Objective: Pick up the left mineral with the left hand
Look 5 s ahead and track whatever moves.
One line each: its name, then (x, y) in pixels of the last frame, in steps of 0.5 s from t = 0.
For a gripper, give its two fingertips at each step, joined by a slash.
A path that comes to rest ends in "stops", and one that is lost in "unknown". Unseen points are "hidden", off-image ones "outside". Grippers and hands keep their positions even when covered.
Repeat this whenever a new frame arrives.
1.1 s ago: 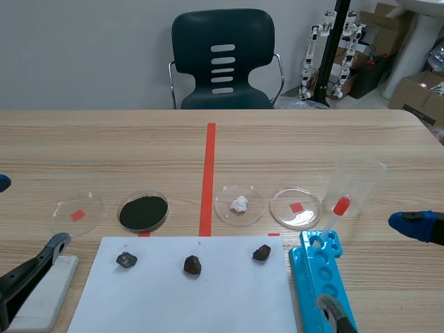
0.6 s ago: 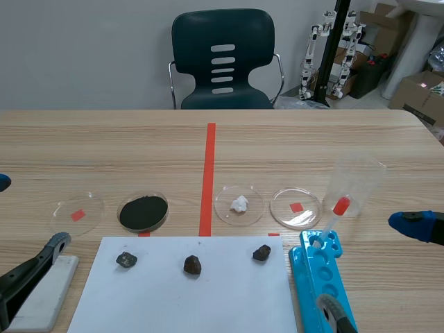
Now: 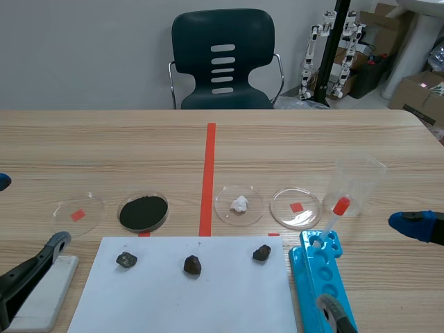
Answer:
robot's left gripper: (4, 186)/(57, 233) (15, 175)/(67, 214) (54, 199)/(103, 205) (79, 241)/(134, 236) (93, 236)/(150, 225) (94, 254)/(149, 245) (94, 264)/(148, 256) (103, 259)/(146, 255) (110, 256)/(141, 255) (110, 256)/(141, 255) (122, 255)/(131, 255)

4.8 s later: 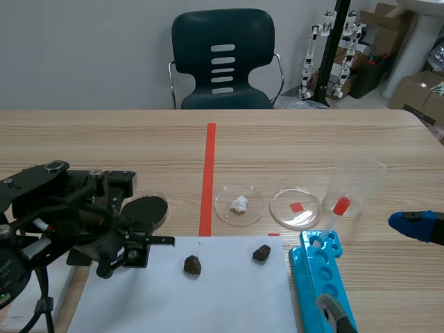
dark gray mineral: (126, 259) hidden hidden hidden hidden (57, 186) (47, 194) stops
robot's left gripper: (117, 256)/(135, 256) (122, 256)/(131, 256) (117, 242)/(126, 242) (90, 183)/(99, 185) (68, 170)/(77, 175) (34, 182)/(43, 189) (33, 190)/(41, 197) stops

